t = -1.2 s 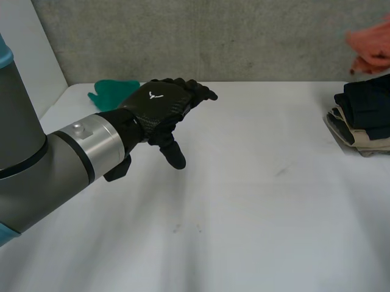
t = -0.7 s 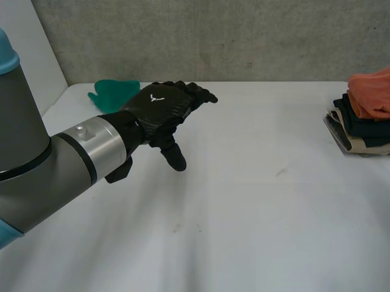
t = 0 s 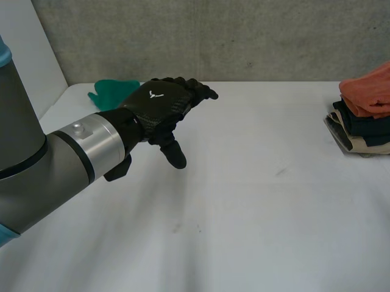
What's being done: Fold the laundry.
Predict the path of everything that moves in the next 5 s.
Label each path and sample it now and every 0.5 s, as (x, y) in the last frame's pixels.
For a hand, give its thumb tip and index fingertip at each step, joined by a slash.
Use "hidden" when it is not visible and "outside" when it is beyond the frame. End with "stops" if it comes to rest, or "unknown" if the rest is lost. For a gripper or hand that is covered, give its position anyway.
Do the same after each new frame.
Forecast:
green towel: (130, 109) (130, 109) (130, 109) (134, 113) (138, 117) (141, 120) (163, 151) (185, 182) (197, 170) (209, 158) (219, 148)
left black-gloved robot hand: (182, 165)/(216, 97) (130, 82)/(140, 10) (116, 136)/(130, 100) (130, 135)/(146, 104) (143, 134)/(163, 109) (157, 133)/(179, 113) (134, 139)/(151, 114) (112, 144)/(124, 116) (107, 125)/(116, 101) (103, 106)/(108, 86) (99, 91)/(102, 74)
right black-gloved robot hand: outside (352, 12)/(372, 0) (261, 186)/(237, 133) (269, 186)/(247, 131) (277, 185)/(256, 130) (285, 185)/(266, 128) (265, 219)/(242, 162) (244, 252)/(219, 196) (275, 200)/(256, 158) (306, 148)/(293, 120) (330, 106)/(322, 90)

